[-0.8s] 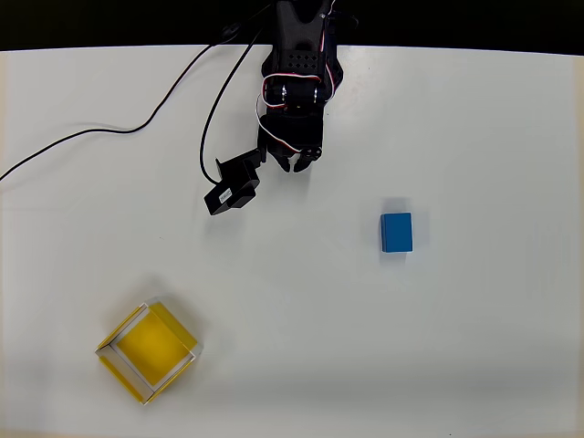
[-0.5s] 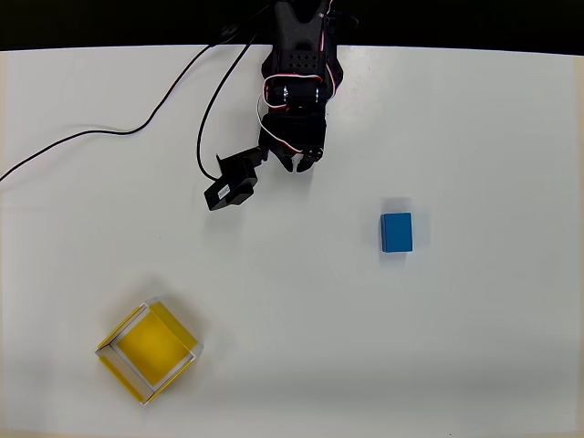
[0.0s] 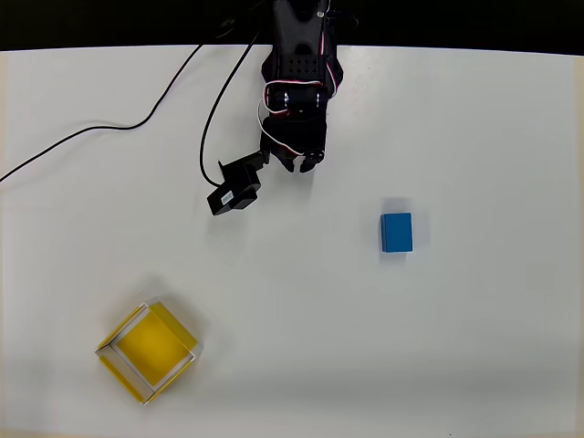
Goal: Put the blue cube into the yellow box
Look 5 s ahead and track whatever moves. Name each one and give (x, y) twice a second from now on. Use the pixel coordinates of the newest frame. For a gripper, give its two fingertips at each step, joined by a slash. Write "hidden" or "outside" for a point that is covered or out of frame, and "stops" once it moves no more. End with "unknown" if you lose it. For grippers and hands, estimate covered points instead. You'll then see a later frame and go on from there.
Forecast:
blue cube: (397, 233) (397, 233) (397, 233) (397, 233) (397, 233) (395, 233) (368, 245) (288, 281) (193, 310) (152, 331) (139, 356)
gripper: (293, 171)/(296, 171) (319, 209)/(358, 216) (351, 238)/(398, 243) (366, 243)/(411, 247) (372, 240)/(415, 244) (381, 237)/(407, 239) (370, 244)/(393, 245) (281, 293)/(305, 297) (170, 310)/(194, 321) (129, 348)/(153, 360) (122, 361)/(144, 372)

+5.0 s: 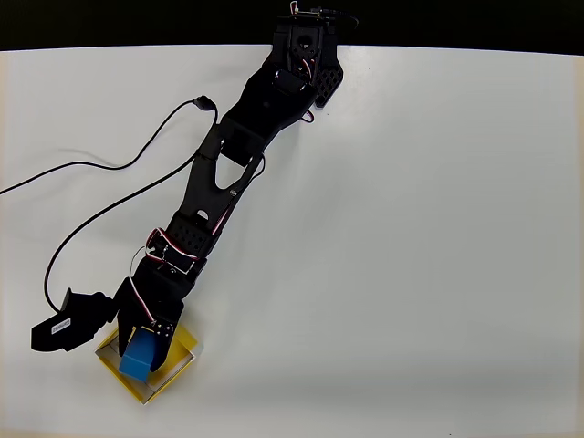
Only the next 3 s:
blue cube: (139, 356) (147, 362) (153, 361) stops
gripper: (122, 361)/(144, 372) (119, 357)/(158, 378) (172, 337)/(191, 346) (264, 274)/(280, 276) (282, 213)/(293, 214) (287, 181)/(291, 182) (289, 170)/(289, 170)

